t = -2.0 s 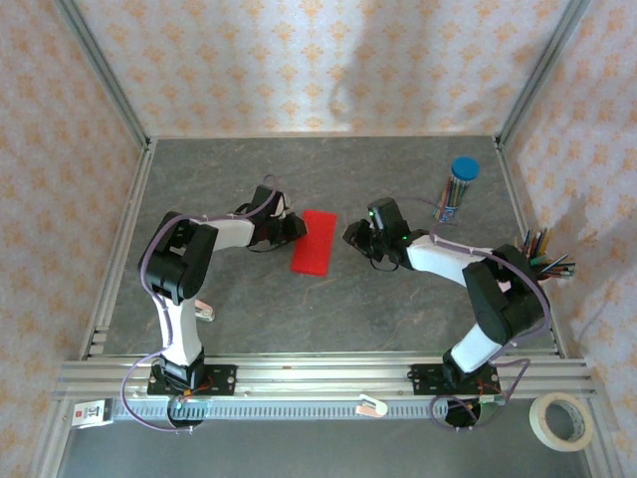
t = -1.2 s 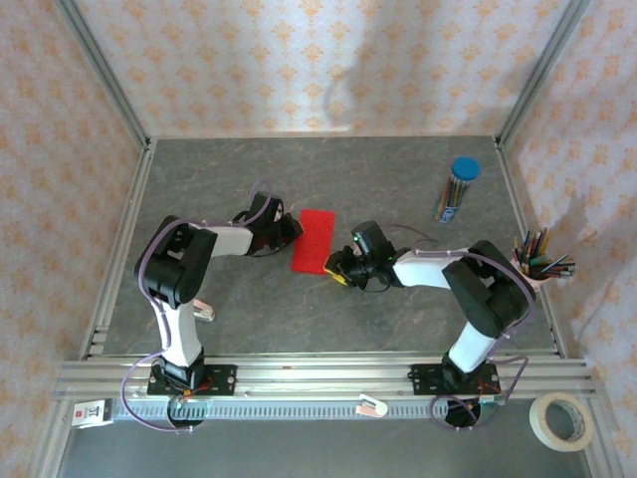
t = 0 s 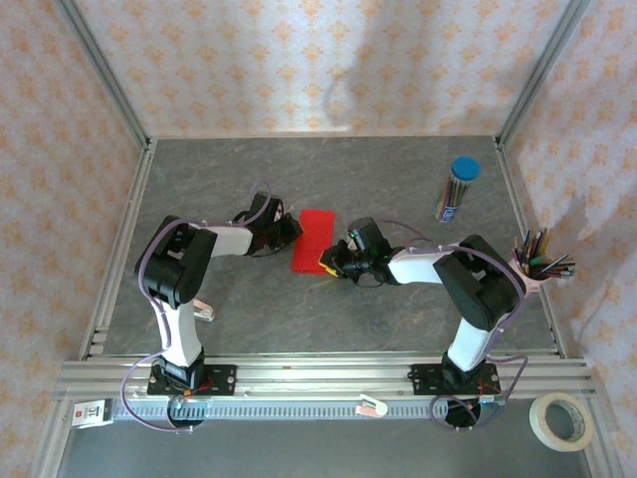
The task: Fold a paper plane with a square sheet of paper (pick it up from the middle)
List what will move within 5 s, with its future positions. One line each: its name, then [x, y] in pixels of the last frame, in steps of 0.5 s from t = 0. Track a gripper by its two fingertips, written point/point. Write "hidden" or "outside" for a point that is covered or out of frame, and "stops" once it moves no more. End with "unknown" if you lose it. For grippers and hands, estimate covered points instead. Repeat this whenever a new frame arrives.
robot's right gripper: [320, 262]/[324, 265] [327, 269]/[327, 269] [329, 270]/[329, 270] [318, 259]/[318, 259] [309, 256]/[309, 256] stops

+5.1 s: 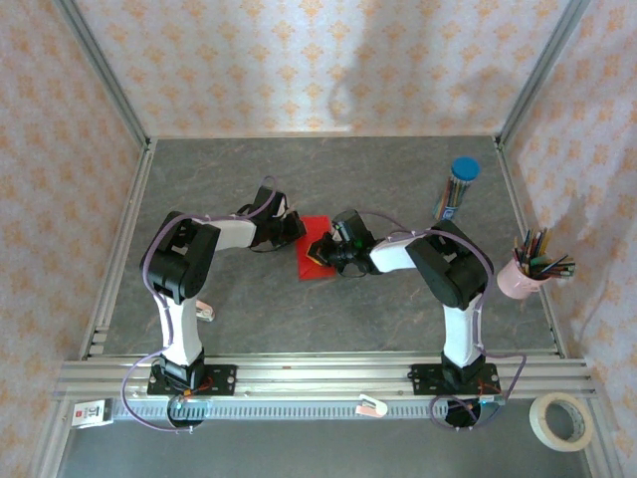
robot's left gripper: [303, 233]/[304, 233] [304, 233]/[304, 233] [304, 230]/[305, 229] [284, 206]/[288, 203] [291, 232]/[291, 232] [303, 245]/[303, 245] [301, 252]/[301, 252] stops
robot's right gripper: [308, 255]/[308, 255] [308, 255]/[308, 255] [306, 253]/[308, 255] [301, 249]/[308, 254] [309, 255]/[310, 255] [310, 255]/[310, 255] [309, 254]/[309, 254] [319, 242]/[319, 242] [315, 248]/[315, 248] [332, 239]/[332, 239] [331, 229]/[331, 229]

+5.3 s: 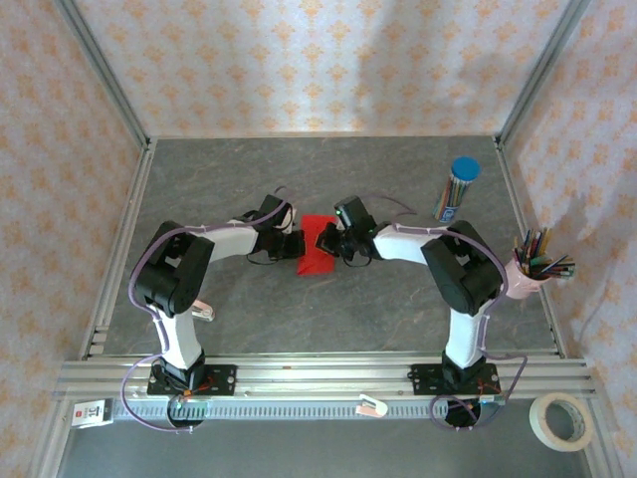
robot's left gripper: [303, 252]/[303, 252] [303, 252]/[304, 252] [309, 255]/[309, 255] [314, 262]/[314, 262] [316, 258]/[316, 258] [312, 260]/[312, 260] [304, 265]/[304, 265] [293, 263]/[293, 263] [303, 259]/[303, 259] stops

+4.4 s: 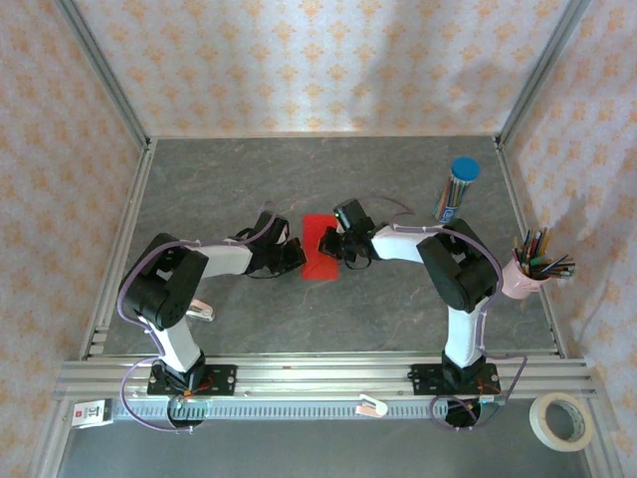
robot's left gripper: [304, 261]/[304, 261] [304, 261]/[304, 261] [310, 260]/[310, 260] [309, 268]/[309, 268] [308, 268]/[308, 268] [309, 254]/[313, 251] stops
robot's right gripper: [321, 249]/[321, 249] [313, 255]/[313, 255] [317, 258]/[317, 258] [317, 257]/[317, 257] [343, 237]/[343, 237] [339, 235]/[344, 237] [333, 242]/[340, 248] [330, 247]/[336, 252] [329, 247]/[333, 251] [326, 245]/[330, 248] [325, 245]/[328, 248]

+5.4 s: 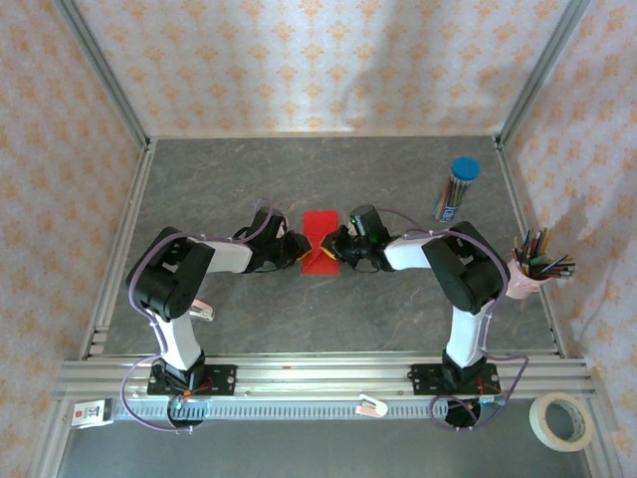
red folded paper: [320, 242] [321, 242] [321, 208] [310, 200] [308, 199] [306, 201] [306, 201] [289, 192] [269, 194] [279, 218] [287, 233]
robot's left gripper: [306, 252]/[310, 249] [298, 245]/[306, 237] [268, 213]/[285, 199] [289, 211]/[297, 202] [294, 206]/[297, 202] [293, 206]/[295, 203] [293, 207]/[294, 206] [281, 199]/[281, 199] [257, 191]/[258, 191] [280, 221]/[281, 221] [288, 233]/[302, 234]
robot's right gripper: [321, 246]/[323, 248] [323, 248]/[323, 248] [326, 210]/[326, 210] [315, 206]/[315, 206] [313, 211]/[313, 211] [313, 212]/[313, 212] [312, 211]/[313, 212] [334, 204]/[343, 211] [354, 206]/[370, 217] [361, 206]/[378, 218] [364, 208]/[379, 220]

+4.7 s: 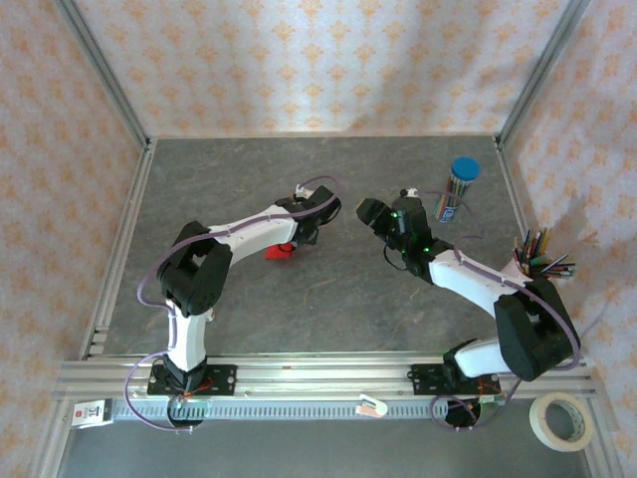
red folded paper: [286, 230] [289, 235] [289, 235] [289, 236] [299, 241] [313, 248] stops
robot's left gripper: [290, 227]/[294, 228] [275, 217]/[295, 214] [229, 222]/[259, 207] [226, 222]/[255, 206] [230, 223]/[258, 207] [245, 225]/[271, 210] [262, 242]/[282, 227] [282, 255]/[296, 247] [285, 273]/[295, 267] [290, 270]/[298, 265] [293, 264]/[299, 259]
robot's right gripper: [363, 206]/[379, 219] [357, 216]/[370, 225] [298, 234]/[305, 236] [282, 247]/[284, 247] [289, 253]/[291, 253] [312, 248]/[316, 248] [322, 252]/[325, 254] stops

